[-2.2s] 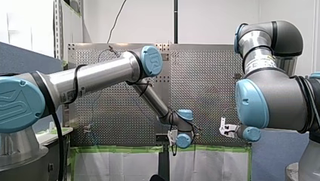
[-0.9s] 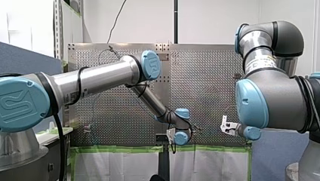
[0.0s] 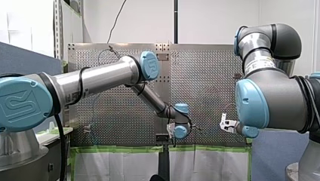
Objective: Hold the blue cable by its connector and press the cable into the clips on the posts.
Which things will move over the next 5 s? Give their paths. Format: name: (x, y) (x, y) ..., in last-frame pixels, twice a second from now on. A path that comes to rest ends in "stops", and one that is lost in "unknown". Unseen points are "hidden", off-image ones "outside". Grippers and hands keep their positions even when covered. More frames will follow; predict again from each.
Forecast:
robot's left gripper: (189, 122) (187, 129) (186, 128) (186, 126) (186, 127) (186, 129) (189, 130) (194, 132) (196, 133) (198, 130) (198, 130)

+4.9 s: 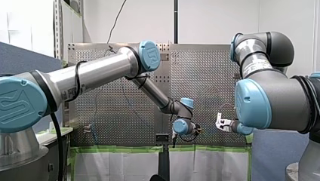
robot's left gripper: (198, 130) (198, 130) (198, 131) (197, 130) (196, 126) (194, 130) (202, 125) (198, 132) (190, 140) (189, 138) (189, 130)
robot's right gripper: (223, 125) (223, 125) (224, 128) (225, 133) (224, 129) (223, 127) (222, 126) (220, 126) stops

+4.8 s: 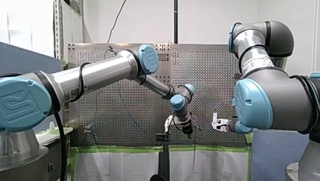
robot's left gripper: (190, 134) (188, 125) (188, 125) (184, 128) (185, 130) (191, 129) (192, 129) (188, 133) (186, 137) (181, 142) (180, 152)

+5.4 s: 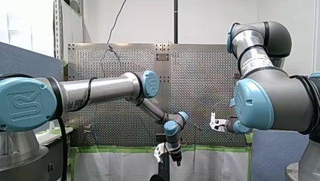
robot's left gripper: (178, 161) (177, 167) (177, 173) (186, 166) (188, 165) (185, 153) (184, 142) (186, 128) (187, 134) (190, 132) (189, 129)
robot's right gripper: (216, 126) (216, 126) (216, 126) (216, 126) (215, 126) (218, 126) (221, 126) (224, 127) (228, 128) (227, 133) (225, 132)

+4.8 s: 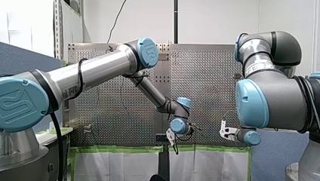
robot's left gripper: (190, 130) (188, 130) (187, 130) (189, 127) (189, 132) (189, 130) (188, 130) (185, 130) (184, 128) stops
robot's right gripper: (226, 133) (225, 132) (227, 128) (230, 127) (231, 127) (231, 126) (230, 124) (231, 121) (231, 122) (231, 123) (230, 125)

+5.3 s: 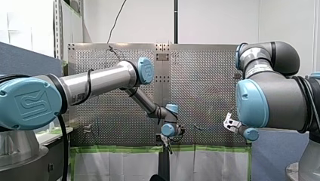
robot's left gripper: (182, 130) (184, 130) (184, 130) (182, 128) (180, 127) (178, 127) (178, 127) (179, 127) (184, 130) (191, 135) (192, 131)

